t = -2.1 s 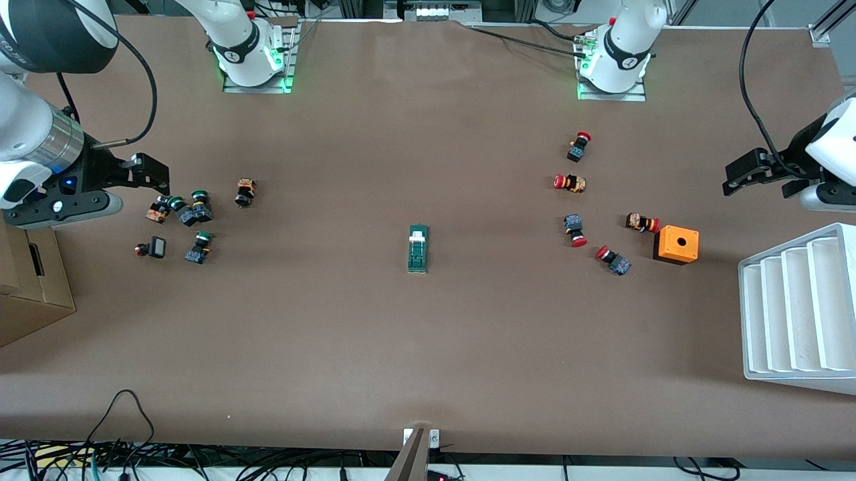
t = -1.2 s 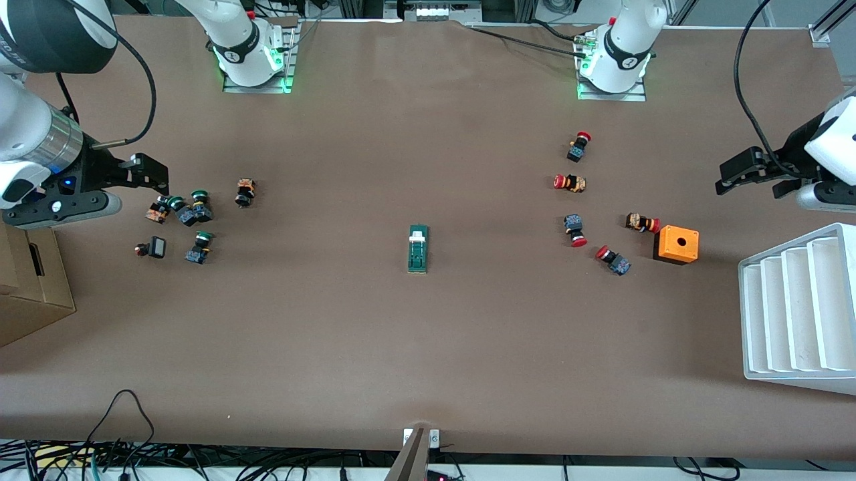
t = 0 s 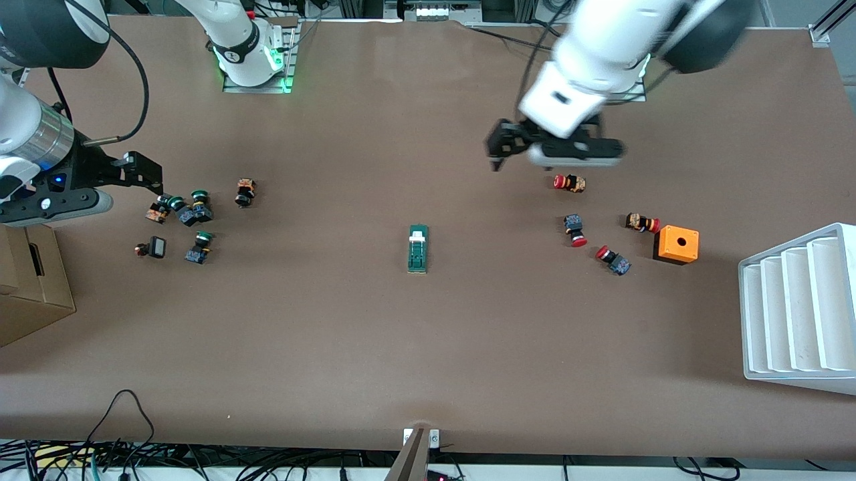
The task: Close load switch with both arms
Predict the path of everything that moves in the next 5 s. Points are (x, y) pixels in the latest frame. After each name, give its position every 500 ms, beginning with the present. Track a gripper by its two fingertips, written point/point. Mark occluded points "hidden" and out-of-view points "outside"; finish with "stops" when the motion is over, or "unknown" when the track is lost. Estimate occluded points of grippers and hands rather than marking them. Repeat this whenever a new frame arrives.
robot's left gripper: (491, 168)/(539, 168) (414, 165)/(457, 161) (385, 183)/(422, 184) (393, 208)/(427, 212) (392, 218)/(426, 222) (396, 228)/(430, 232) (398, 231)/(432, 235) (403, 238)/(426, 241) stops
robot's right gripper: (105, 197)/(158, 188) (102, 197)/(155, 188) (101, 195)/(154, 187) (96, 195)/(149, 187) (96, 195)/(149, 187) (98, 191)/(150, 182) (141, 212)/(187, 209) (233, 238)/(266, 255) (313, 244)/(331, 274) (370, 242)/(380, 271) (400, 229)/(407, 253)

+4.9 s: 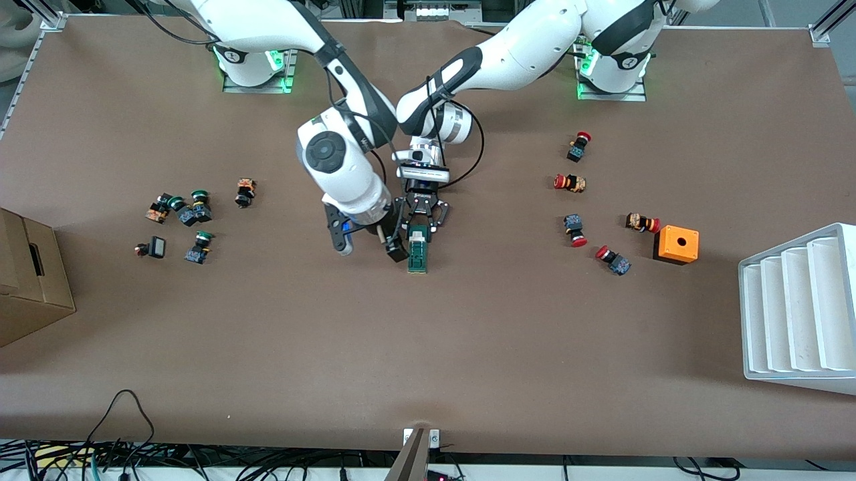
robot's right gripper: (396, 229)/(404, 256) (410, 229)/(416, 248) (414, 227)/(419, 244) (413, 227)/(419, 244) (415, 228)/(420, 243) (416, 231)/(420, 245) (416, 232)/(420, 243) (417, 232)/(421, 243) (417, 232)/(420, 242) (416, 236)/(419, 243) (414, 241)/(416, 249)

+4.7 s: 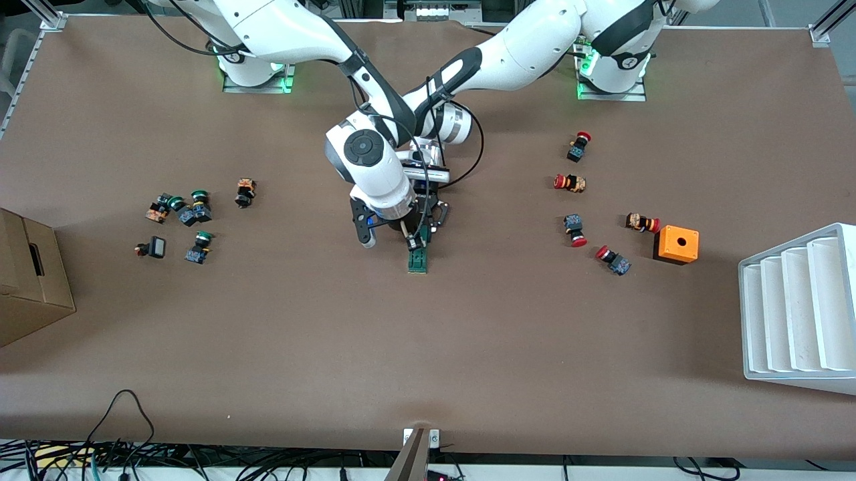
white load switch lever: (417, 240) (417, 243) (417, 245) (417, 248) (417, 252) (417, 257) (417, 261) (417, 267) stops
robot's right gripper: (415, 238)/(418, 246) (414, 241)/(417, 249) (415, 242)/(418, 250) (417, 246)/(419, 253) (415, 250)/(417, 257) (414, 254)/(416, 263) (413, 258)/(415, 267) (410, 263)/(412, 274) (410, 264)/(412, 274) (368, 265)/(376, 297) (275, 244)/(298, 275)

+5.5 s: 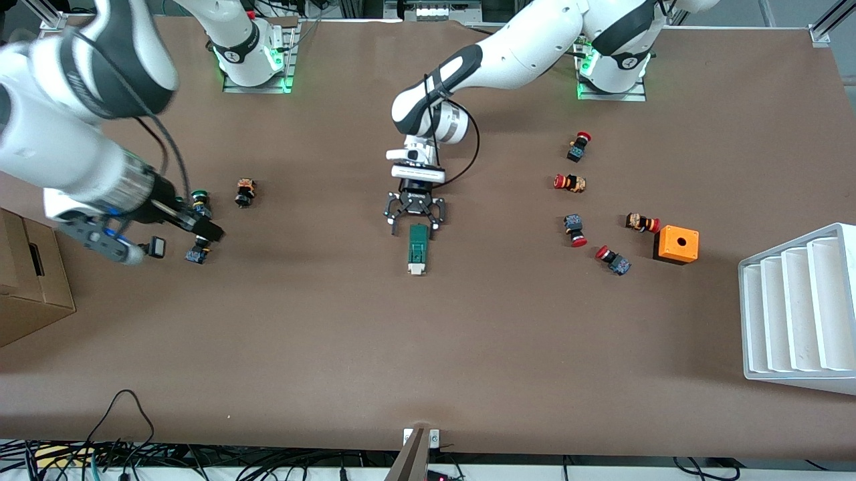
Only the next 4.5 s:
robot's left gripper: (393, 236)/(427, 240) (378, 219)/(414, 223) (382, 217)/(422, 218) (429, 209)/(476, 209) (465, 208)/(515, 207) (546, 221)/(598, 224) (671, 217)/(727, 226) (749, 206)/(805, 208) (757, 198)/(814, 199) unknown
robot's right gripper: (180, 213)/(216, 233) (116, 199)/(161, 203) (101, 194)/(149, 195) stops

